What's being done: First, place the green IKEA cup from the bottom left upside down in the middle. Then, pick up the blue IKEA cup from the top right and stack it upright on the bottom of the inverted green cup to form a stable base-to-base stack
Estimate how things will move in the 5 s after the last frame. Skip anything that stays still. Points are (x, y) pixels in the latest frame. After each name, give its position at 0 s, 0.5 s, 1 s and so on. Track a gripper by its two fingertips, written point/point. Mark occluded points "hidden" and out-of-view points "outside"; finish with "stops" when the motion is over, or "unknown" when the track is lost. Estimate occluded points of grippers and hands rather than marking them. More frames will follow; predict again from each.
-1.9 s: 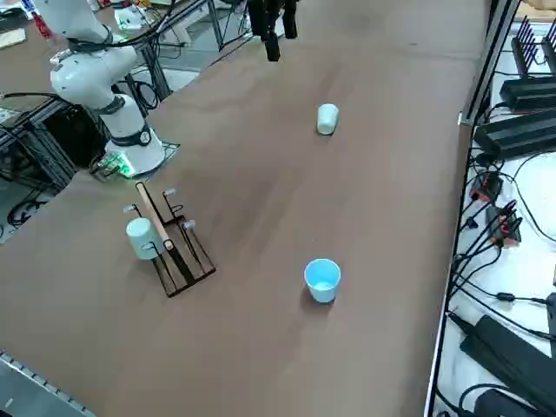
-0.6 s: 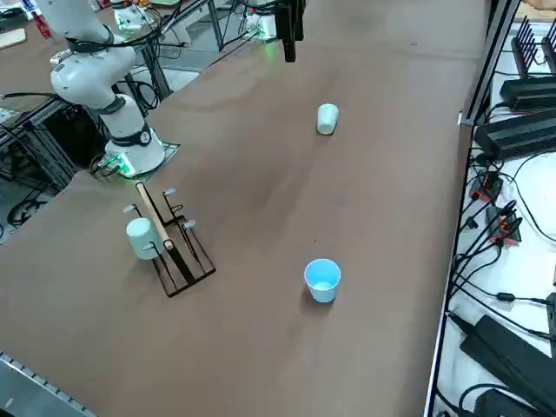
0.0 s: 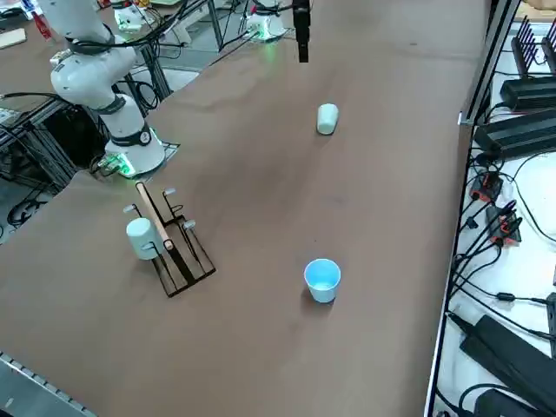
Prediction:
gripper: (304, 61)/(302, 41) (313, 70)/(302, 50) (324, 80)/(303, 65) (331, 91)/(305, 78) (341, 99)/(312, 92) (344, 104)/(316, 101) (345, 112)/(318, 109) (341, 122)/(314, 119) stops

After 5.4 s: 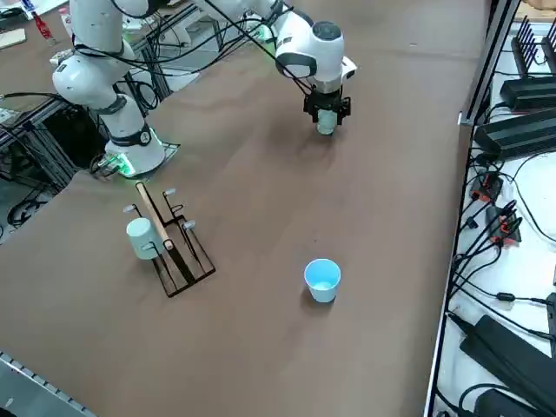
pale green cup: (328, 119) (327, 119) (327, 119) (328, 121) (329, 123) (309, 136) (288, 155) (275, 168) (270, 175) (264, 183) (264, 187)
gripper: (341, 123)/(316, 120) (339, 125)/(314, 123) (338, 126)/(316, 123) (344, 124)/(321, 121) (345, 129)/(318, 123) (321, 150)/(294, 138) (288, 164)/(268, 146) (277, 177)/(263, 160) (268, 184)/(257, 167) (260, 189)/(252, 172) (264, 191)/(255, 172)

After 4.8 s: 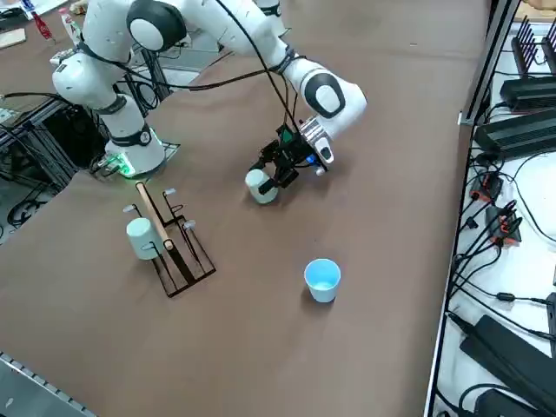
blue cup: (322, 280) (322, 280) (322, 280) (322, 280) (322, 280) (322, 280) (322, 280) (322, 280) (323, 281) (322, 267) (315, 211)
gripper: (261, 192)/(252, 172) (269, 187)/(260, 167) (284, 154)/(272, 134) (303, 143)/(291, 122) (313, 182)/(299, 158) (322, 238)/(306, 212) (323, 269)/(308, 245) (322, 277)/(309, 256) (316, 275)/(312, 268) (318, 265)/(317, 265) (310, 202)/(310, 201)

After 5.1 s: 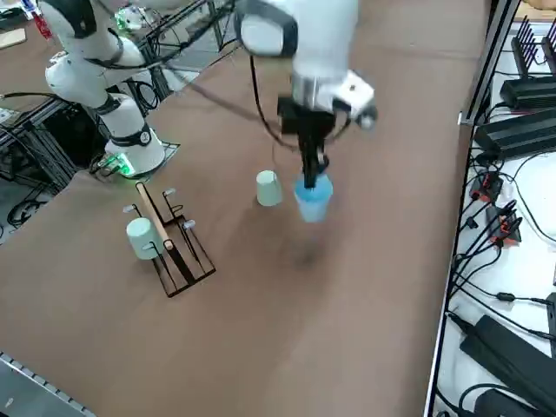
blue cup: (313, 197) (299, 146) (297, 141) (296, 136) (292, 135) (286, 140) (280, 145) (274, 149) (269, 154) (267, 157) (267, 159)
gripper: (308, 182)/(307, 181) (298, 134)/(298, 134) (291, 124)/(291, 124) (294, 123)/(294, 123) (295, 120)/(295, 120) (288, 121)/(289, 120) (281, 131)/(281, 131) (273, 140)/(273, 139) (270, 146)/(270, 145) (269, 147)/(269, 147) (268, 150)/(268, 150)

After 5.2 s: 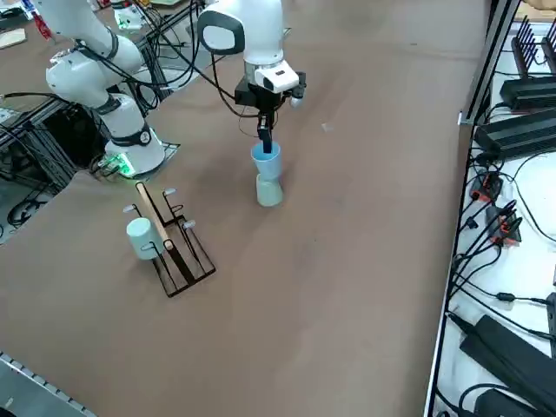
gripper: (268, 150)/(268, 150) (267, 151)/(267, 150) (266, 152)/(266, 151) (265, 153)/(265, 152) (264, 156)/(265, 150) (263, 158)/(266, 144) (262, 158)/(266, 142) (262, 150)/(267, 135) (268, 123)/(274, 105) (273, 95)/(283, 74) (279, 72)/(292, 51)

